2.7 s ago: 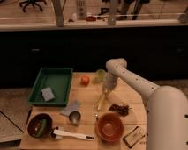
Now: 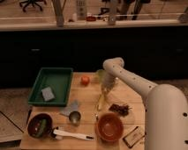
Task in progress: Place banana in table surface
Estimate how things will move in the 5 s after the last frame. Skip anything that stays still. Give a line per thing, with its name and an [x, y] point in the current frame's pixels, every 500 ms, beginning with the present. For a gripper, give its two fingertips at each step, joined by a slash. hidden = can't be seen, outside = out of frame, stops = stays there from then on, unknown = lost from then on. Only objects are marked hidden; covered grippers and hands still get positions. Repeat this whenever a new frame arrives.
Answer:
robot's right gripper: [106, 96]/[102, 94] [109, 97]/[99, 93] [113, 98]/[96, 91] stops

